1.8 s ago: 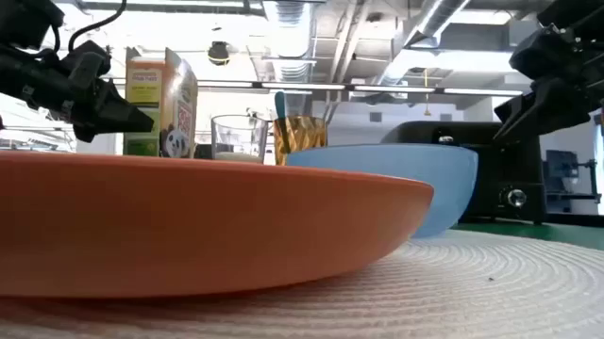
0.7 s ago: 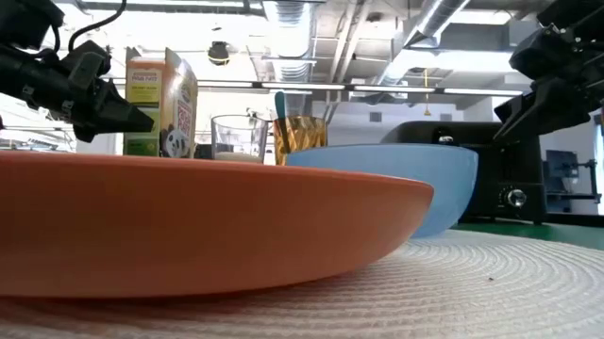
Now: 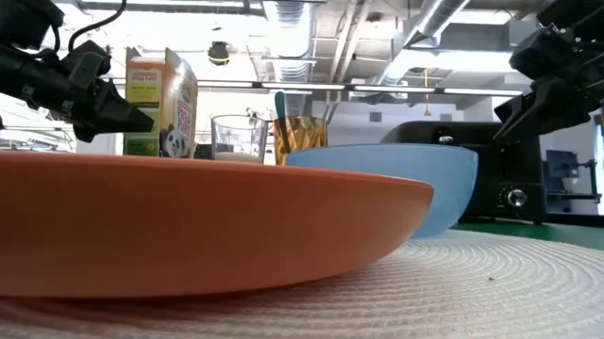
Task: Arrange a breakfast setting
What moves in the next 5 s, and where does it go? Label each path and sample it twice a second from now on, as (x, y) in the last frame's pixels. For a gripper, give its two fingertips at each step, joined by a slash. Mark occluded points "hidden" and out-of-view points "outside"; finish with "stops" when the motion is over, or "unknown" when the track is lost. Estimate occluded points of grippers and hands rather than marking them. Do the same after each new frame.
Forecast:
robot's left gripper: (152, 129)/(153, 126) (152, 129)/(153, 126) (152, 130)/(152, 126) (151, 131)/(153, 125) (149, 138)/(153, 117) (142, 128)/(147, 86) (129, 91)/(142, 56) (109, 108)/(143, 90) (118, 112)/(158, 104) (119, 129)/(163, 122) (121, 154)/(161, 146)

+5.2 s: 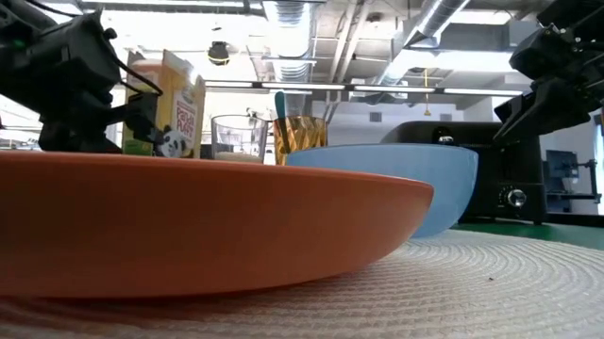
Panda Puffs cereal box: (163, 123) (161, 123) (167, 124) (170, 125) (174, 125) stops
robot's left gripper: (121, 147)/(161, 140) (120, 148)/(160, 141) (129, 142)/(169, 135) (140, 143)/(180, 136) (142, 145)/(181, 139) (137, 135)/(176, 135) (132, 139)/(172, 138) (128, 142)/(169, 140) (136, 145)/(176, 146) (140, 154)/(179, 155) (158, 163)/(195, 165)

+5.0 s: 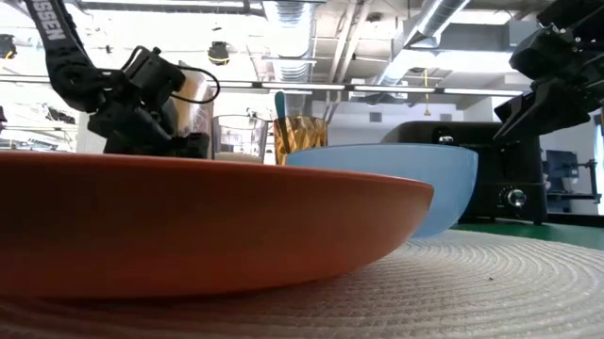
Panda Puffs cereal box: (176, 126) (177, 126) (180, 127) (181, 127) (182, 127) (183, 127) (189, 127) (193, 122) (184, 100) (185, 60) (185, 19)
robot's left gripper: (158, 162)/(194, 164) (158, 163)/(195, 164) (160, 171)/(196, 170) (164, 172)/(196, 170) (169, 173)/(192, 172) (171, 174)/(193, 172) (173, 172)/(195, 172) (177, 169)/(197, 169) (169, 145)/(188, 145) (169, 101)/(186, 99) (167, 62)/(175, 58)

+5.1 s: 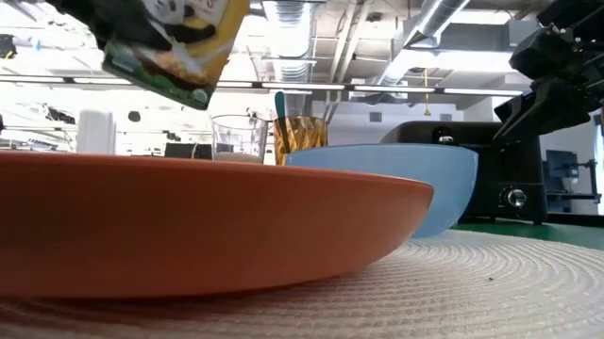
Panda Puffs cereal box: (184, 8) (174, 8) (164, 8) (162, 15) (175, 31) (201, 38) (227, 44) (238, 42) (243, 40) (246, 30) (251, 29)
robot's left gripper: (164, 55)/(168, 48) (143, 29)/(131, 12) (142, 34)/(123, 11) (136, 52)/(109, 26) (131, 64)/(106, 44) (152, 61)/(125, 40) (169, 62)/(142, 44) (180, 56)/(155, 39) (190, 55)/(167, 47) (188, 42)/(160, 37) (201, 38)/(175, 41)

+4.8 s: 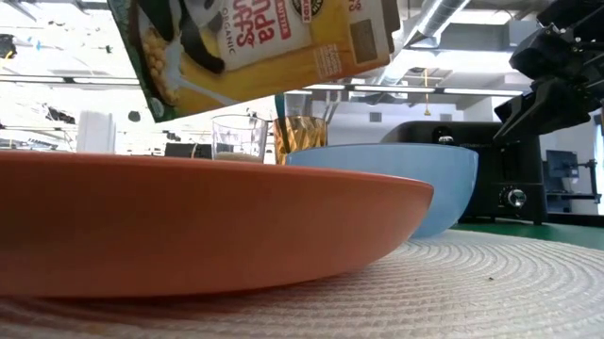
Panda Puffs cereal box: (249, 29) (255, 28) (257, 28) (258, 27) (264, 24) (271, 23) (276, 30) (280, 37) (279, 43) (275, 46) (280, 42)
robot's left gripper: (197, 40)/(172, 41) (207, 33)/(179, 39) (210, 33)/(182, 40) (214, 31)/(186, 40) (221, 26)/(195, 38) (228, 24)/(203, 37) (243, 33)/(217, 49) (246, 33)/(221, 46) (240, 38)/(215, 51) (240, 38)/(215, 51) (244, 34)/(219, 48)

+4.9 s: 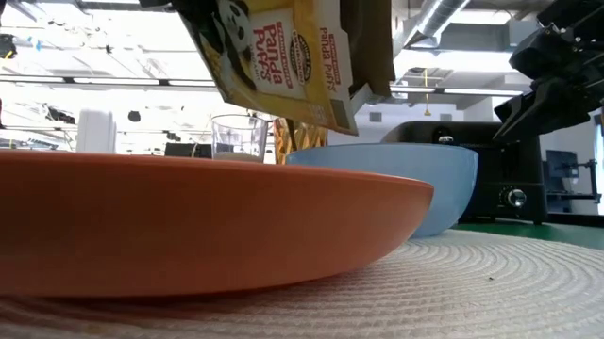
Panda Puffs cereal box: (279, 43) (285, 39) (288, 36) (288, 38) (290, 38) (291, 39) (293, 41) (293, 41) (286, 40) (281, 32) (280, 20)
robot's left gripper: (244, 35)/(220, 49) (247, 24)/(222, 40) (251, 22)/(227, 38) (251, 22)/(228, 39) (250, 22)/(225, 39) (255, 20)/(230, 37) (257, 23)/(233, 40) (257, 27)/(233, 43) (252, 29)/(229, 45) (241, 33)/(217, 46) (236, 26)/(213, 38)

